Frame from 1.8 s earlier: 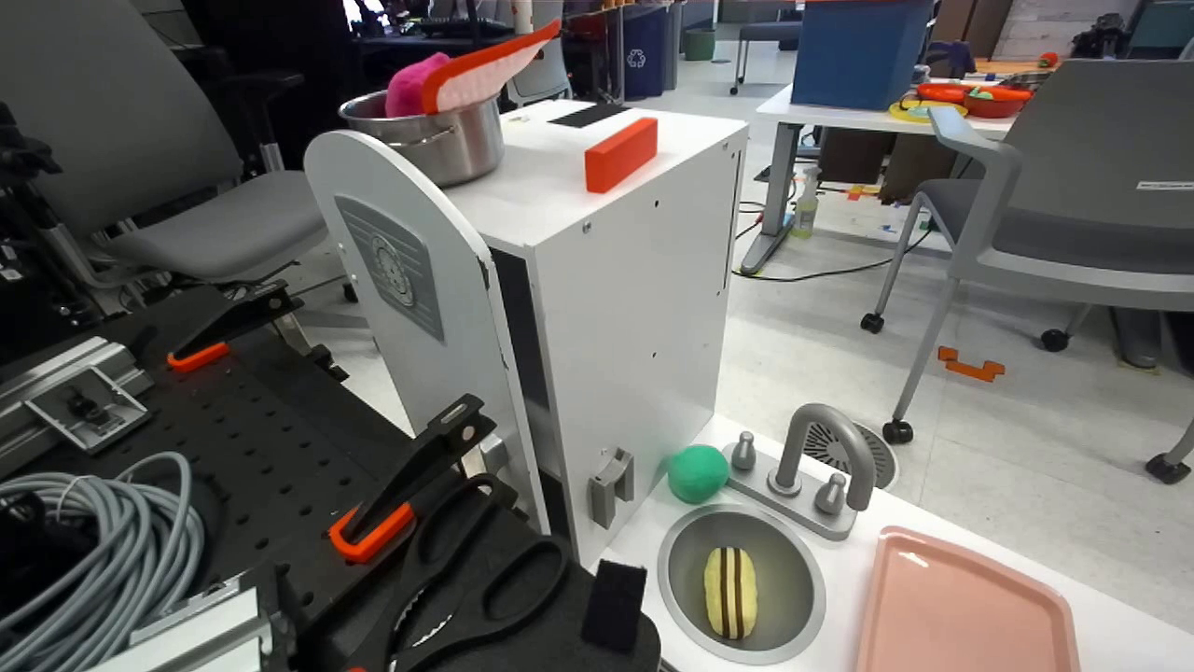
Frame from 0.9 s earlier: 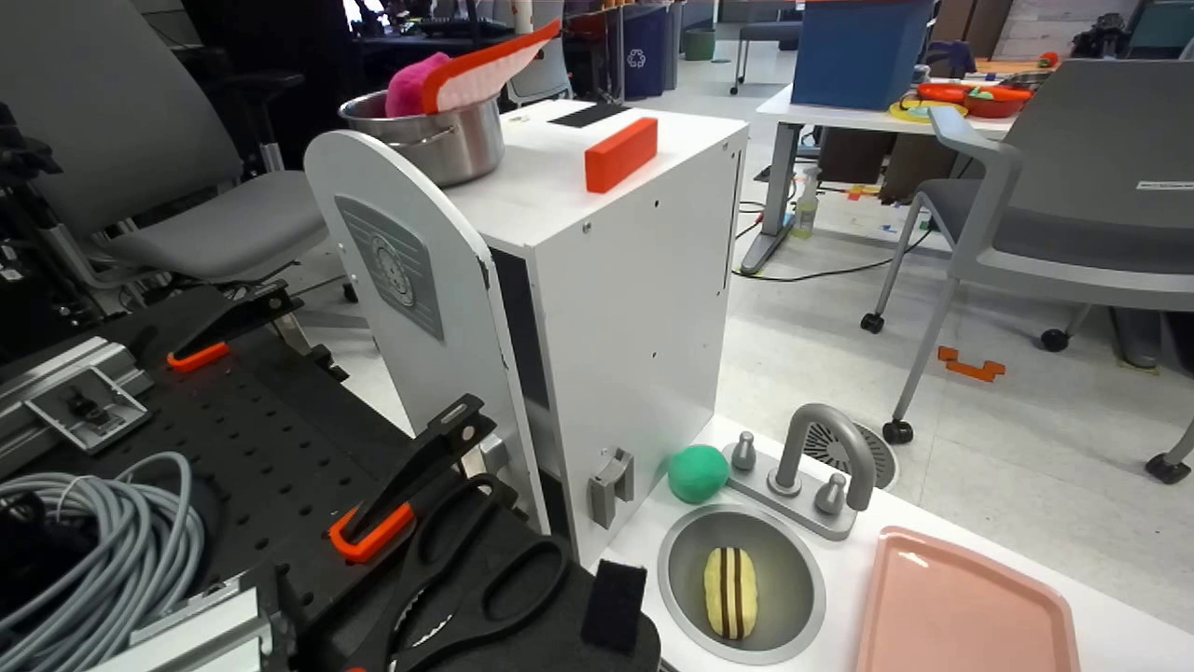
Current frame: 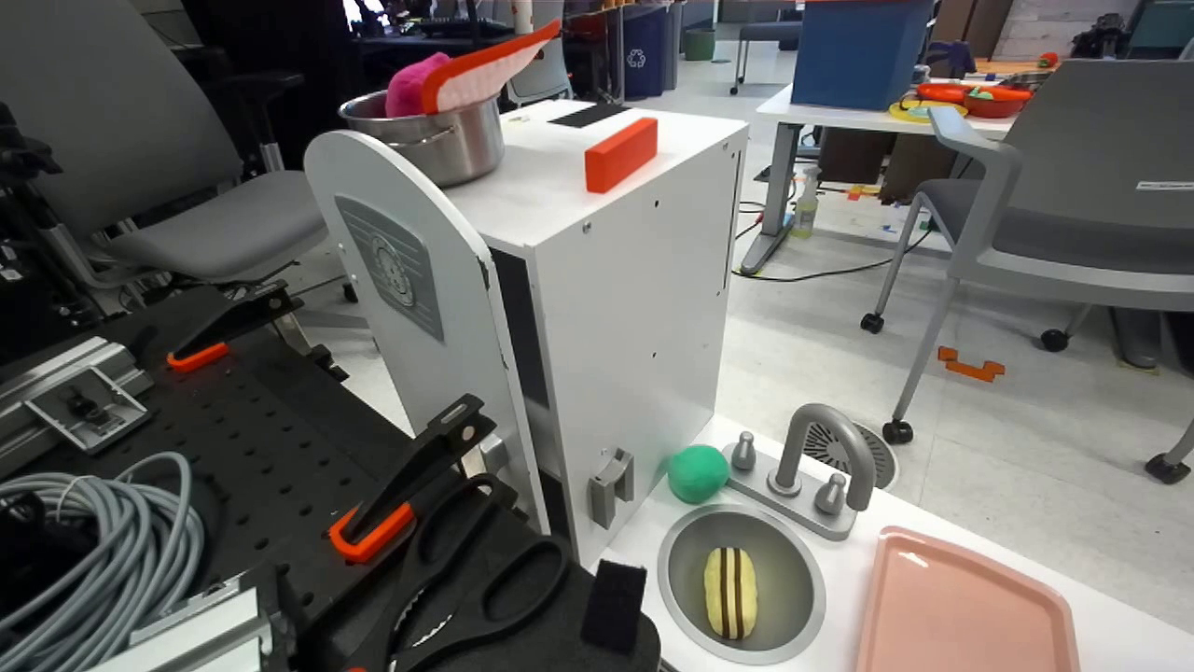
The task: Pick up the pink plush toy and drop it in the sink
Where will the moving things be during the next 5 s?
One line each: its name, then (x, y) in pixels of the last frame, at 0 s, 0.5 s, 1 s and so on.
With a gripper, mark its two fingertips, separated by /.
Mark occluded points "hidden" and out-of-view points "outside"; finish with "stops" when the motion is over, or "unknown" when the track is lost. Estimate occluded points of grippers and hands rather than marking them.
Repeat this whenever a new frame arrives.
robot gripper: outside outside outside outside outside (347, 43)/(465, 28) (349, 67)/(464, 52) (349, 79)/(463, 64) (357, 92)/(465, 77) (363, 99)/(468, 84) (375, 97)/(480, 80)

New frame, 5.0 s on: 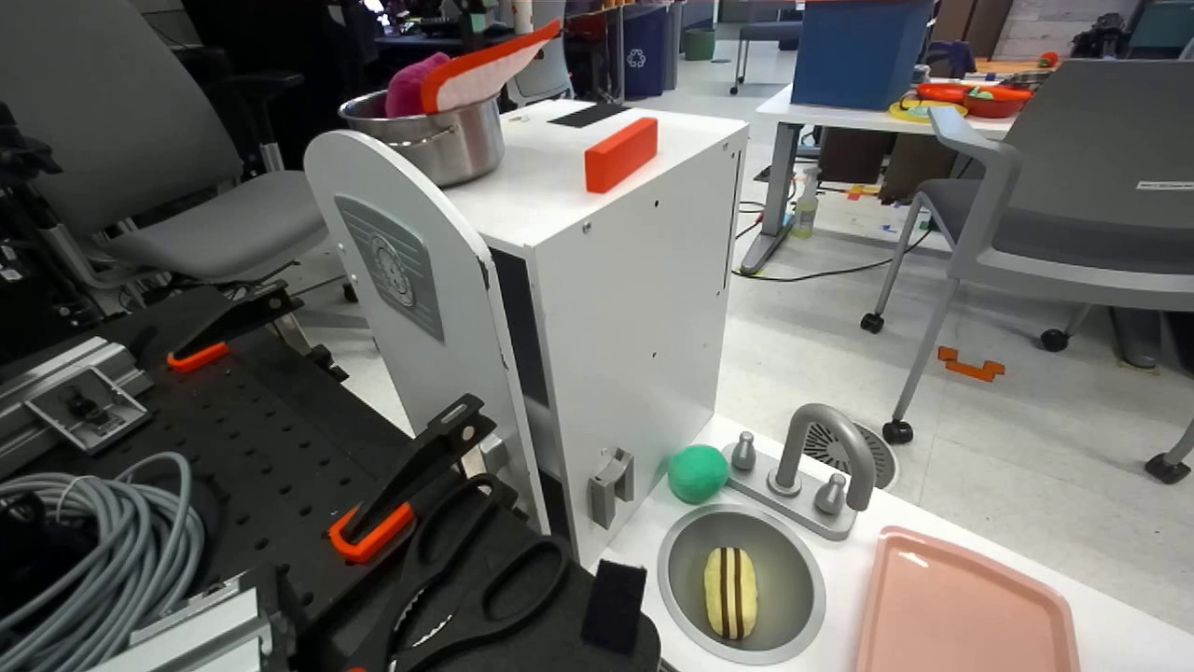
pink plush radish with green leaves: (416, 103) (416, 103) (415, 103) (415, 104) (414, 93) (411, 51) (456, 13) hidden hidden (687, 6) (773, 12)
robot gripper: (375, 97)/(480, 80) (370, 102)/(474, 87) (382, 95)/(457, 88) (395, 88)/(439, 89) (406, 68)/(424, 78) (412, 4)/(429, 9) outside outside outside outside outside

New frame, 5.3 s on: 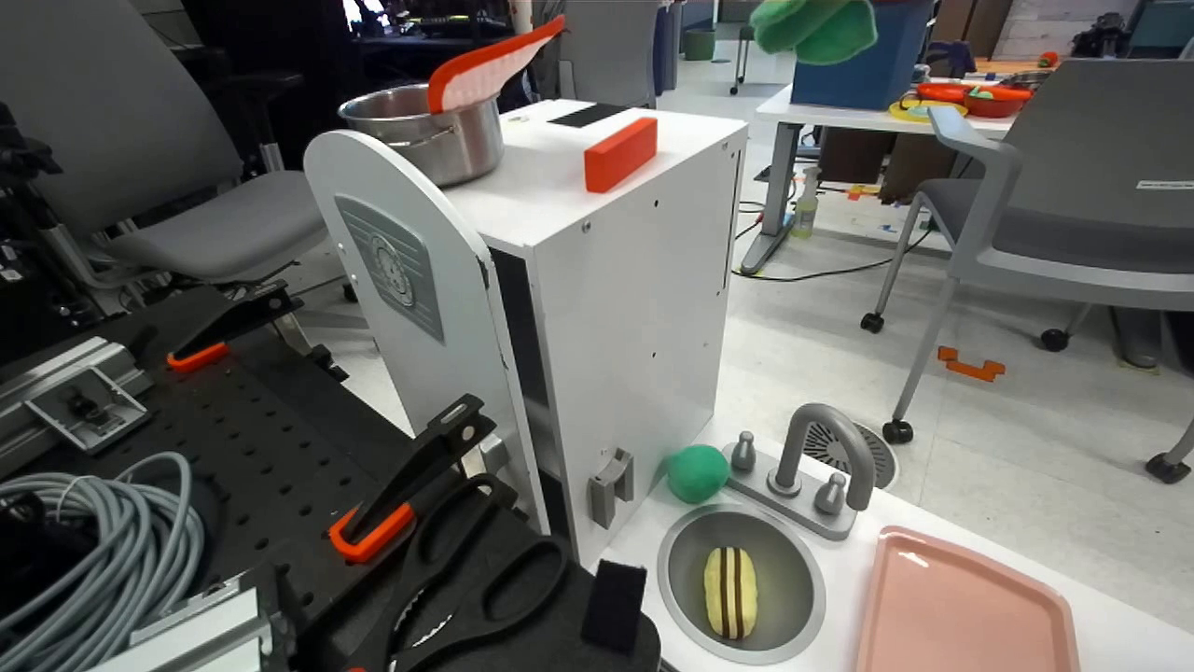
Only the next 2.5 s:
pink plush radish with green leaves: (815, 13) (744, 546) (784, 612) (833, 644) (856, 659) (856, 659)

